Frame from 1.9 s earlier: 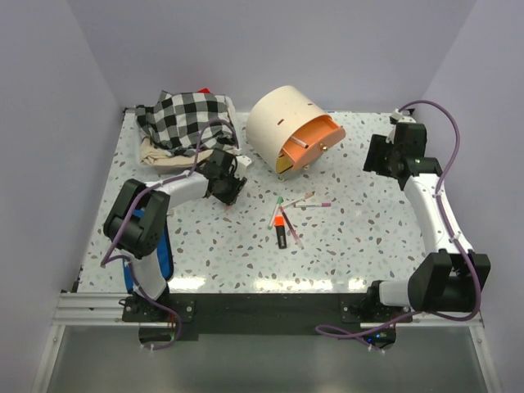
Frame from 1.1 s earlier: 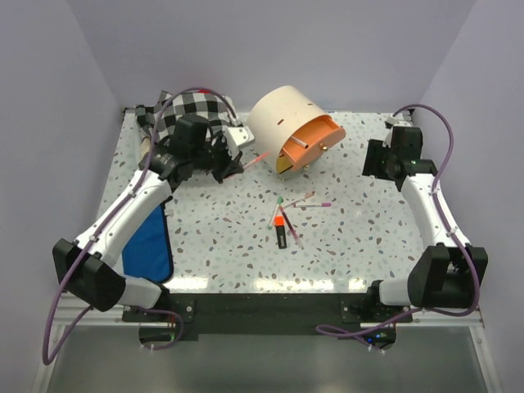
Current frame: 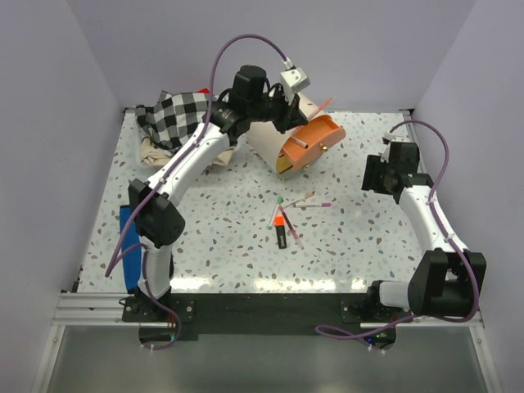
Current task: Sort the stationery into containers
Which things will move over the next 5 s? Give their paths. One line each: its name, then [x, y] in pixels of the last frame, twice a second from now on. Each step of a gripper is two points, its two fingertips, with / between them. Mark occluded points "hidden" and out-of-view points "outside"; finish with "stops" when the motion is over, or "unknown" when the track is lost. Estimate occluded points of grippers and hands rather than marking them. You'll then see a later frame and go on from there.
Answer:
salmon orange pen: [314, 115] [314, 136] hidden hidden hidden hidden hidden hidden hidden hidden hidden
black and orange highlighter: [280, 232] [280, 232] [280, 232] [280, 232] [280, 232] [280, 232] [281, 231] [279, 213] [307, 132] [302, 141] [300, 140]
robot's left gripper: [307, 120]/[307, 120] [301, 117]/[311, 128] [247, 148]/[259, 161] [247, 204]/[261, 210] [262, 215]/[278, 222] [274, 226]/[287, 234] [284, 228]/[286, 230] [276, 219]/[276, 220] [308, 124]/[308, 124] [311, 115]/[318, 128] [262, 129]/[275, 142]

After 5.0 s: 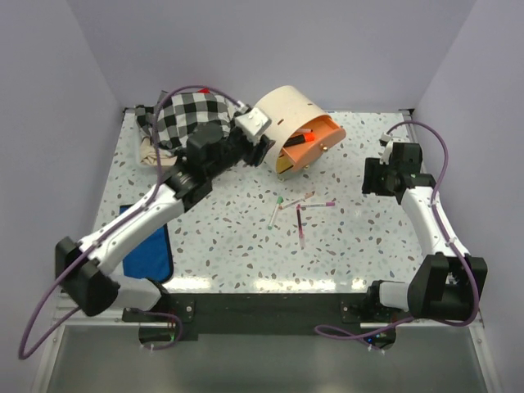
white marker with green cap: [275, 212] [275, 212] [275, 212] hidden [281, 213] [283, 190] [314, 129] hidden hidden hidden hidden
robot's left gripper: [263, 128]/[275, 141] [254, 195]/[262, 203] [264, 210]/[272, 216] [271, 216]/[278, 221] [279, 219]/[280, 220] [270, 204]/[270, 204] [305, 124]/[305, 125] [302, 126]/[311, 137] [266, 134]/[281, 150] [212, 147]/[229, 155] [193, 141]/[212, 147]
robot's right gripper: [364, 188]/[382, 189] [363, 190]/[381, 191] [362, 194]/[380, 195] [362, 193]/[380, 195] [361, 198]/[379, 199] [361, 197]/[379, 199] [361, 197]/[379, 198] [362, 196]/[380, 198] [347, 201]/[361, 200] [333, 208]/[338, 198] [333, 210]/[333, 201]

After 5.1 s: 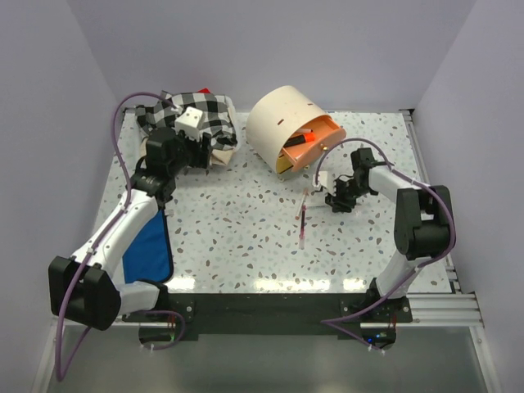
white marker with pink cap: [322, 205] [326, 207] [326, 183] [319, 132] [316, 124] [311, 129] stops
dark red pen: [302, 228] [301, 238] [299, 249] [299, 249] [299, 249] [299, 249] [299, 249] [299, 249] [299, 249] [299, 249] hidden
robot's left gripper: [193, 141]/[212, 147] [198, 140]/[216, 147] [203, 131]/[221, 137] [206, 138]/[223, 144] [202, 141]/[219, 147] [200, 142]/[217, 147] [200, 141]/[218, 145] [198, 143]/[216, 148] [187, 151]/[206, 154] [177, 151]/[196, 153] [174, 155]/[193, 157]
robot's right gripper: [332, 210]/[332, 202] [332, 214]/[332, 214] [346, 180]/[346, 180] [335, 126]/[335, 126] [329, 122]/[329, 122] [329, 128]/[328, 119] [336, 122]/[349, 108] [316, 199]/[329, 195] [293, 243]/[297, 233] [307, 244]/[298, 236] [299, 243]/[294, 240]

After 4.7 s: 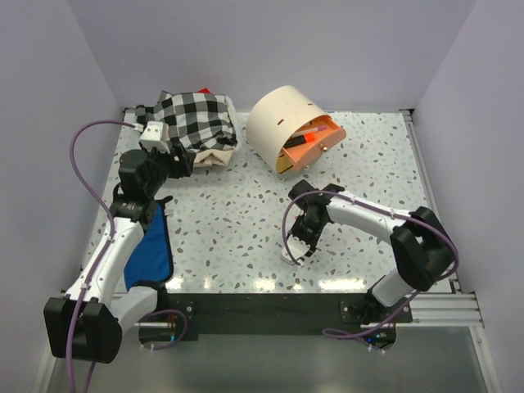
dark red pen: [299, 249] hidden hidden hidden hidden hidden [306, 147] [306, 147] [306, 147] hidden hidden
robot's left gripper: [175, 151]/[194, 153] [172, 155]/[191, 156] [177, 155]/[196, 156] [185, 133]/[209, 133] [191, 129]/[215, 129] [191, 128]/[214, 128] [190, 129]/[213, 128] [183, 128]/[209, 127] [180, 124]/[207, 125] [181, 128]/[207, 129] [181, 136]/[208, 137]
robot's right gripper: [302, 243]/[294, 238] [301, 245]/[297, 243] [289, 221]/[289, 221] [289, 154]/[289, 154] [319, 123]/[319, 123] [322, 127]/[320, 117] [324, 126]/[338, 117] [323, 167]/[334, 170] [308, 191]/[318, 194] [291, 204]/[302, 207] [296, 209]/[306, 212]

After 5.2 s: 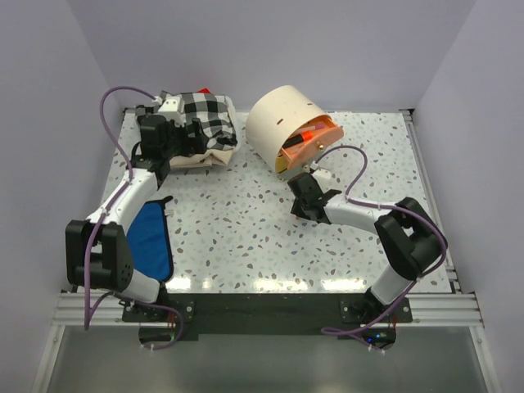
white marker with peach cap: [302, 203] [314, 210] hidden [298, 122] [314, 103] [317, 120] hidden hidden hidden hidden hidden
orange drawer with brass knob: [311, 140] [311, 140] [311, 140] [311, 140] [311, 140] [310, 140] [308, 140] [308, 140] [308, 140] [307, 139] [301, 134]
robot's left gripper: [181, 137]/[207, 138] [181, 138]/[207, 138] [188, 134]/[213, 134] [190, 122]/[215, 123] [188, 127]/[213, 129] [187, 129]/[212, 131] [184, 131]/[209, 132] [187, 133]/[212, 133] [189, 125]/[214, 126] [192, 127]/[216, 128] [199, 126]/[223, 128]
robot's right gripper: [297, 209]/[304, 211] [306, 214]/[306, 214] [326, 179]/[326, 179] [314, 138]/[314, 138] [328, 100]/[328, 100] [332, 110]/[332, 110] [331, 129]/[323, 115] [344, 115]/[345, 102] [324, 159]/[324, 159] [315, 146]/[315, 146] [304, 137]/[304, 137]

